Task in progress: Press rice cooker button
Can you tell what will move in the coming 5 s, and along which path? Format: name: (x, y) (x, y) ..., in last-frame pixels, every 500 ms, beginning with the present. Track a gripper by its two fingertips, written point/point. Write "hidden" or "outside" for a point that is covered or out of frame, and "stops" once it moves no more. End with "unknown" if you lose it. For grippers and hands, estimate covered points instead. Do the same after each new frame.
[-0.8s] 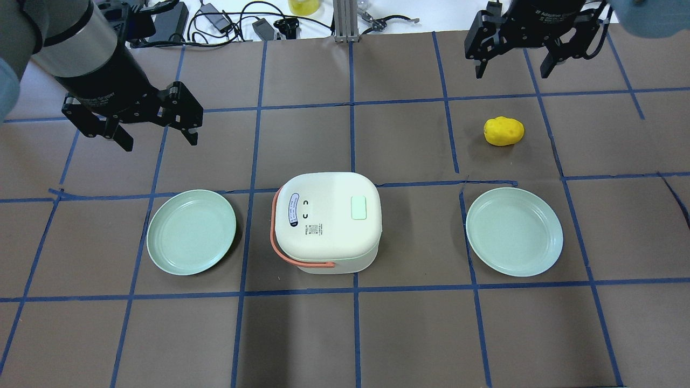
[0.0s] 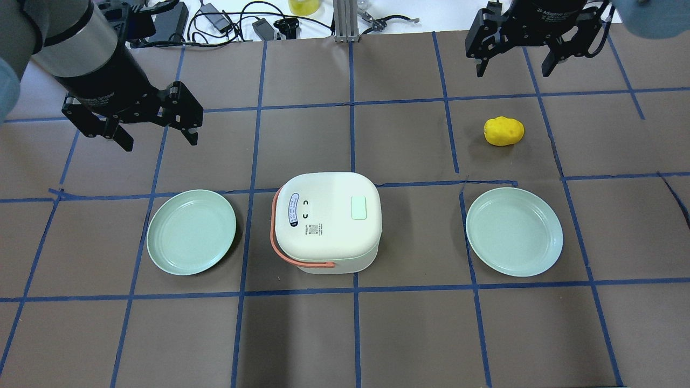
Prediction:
robot's right gripper: (482, 71)/(543, 71) (481, 72)/(542, 72) (479, 75)/(540, 75) (463, 84)/(513, 84) (428, 122)/(442, 122) (386, 161)/(387, 161) (366, 183)/(366, 183) (365, 191)/(365, 191) (362, 200)/(362, 200) (363, 203)/(363, 203) (359, 194)/(366, 194)

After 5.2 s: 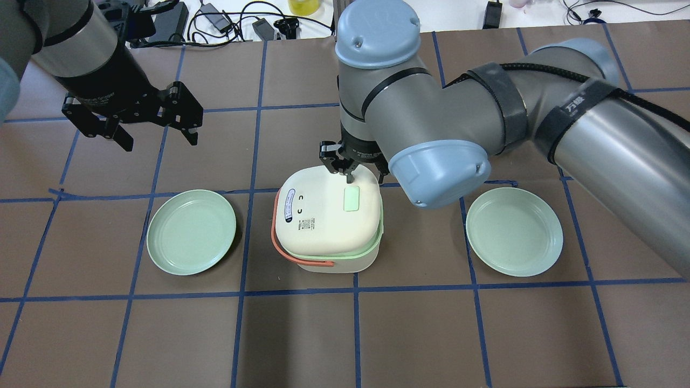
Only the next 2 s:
white rice cooker lid: (328, 210) (300, 195) (271, 191) stops
robot's right gripper: (354, 178)/(378, 179) (376, 136)/(429, 134) (433, 93)/(490, 89) (458, 78)/(517, 73) (457, 79)/(516, 74)

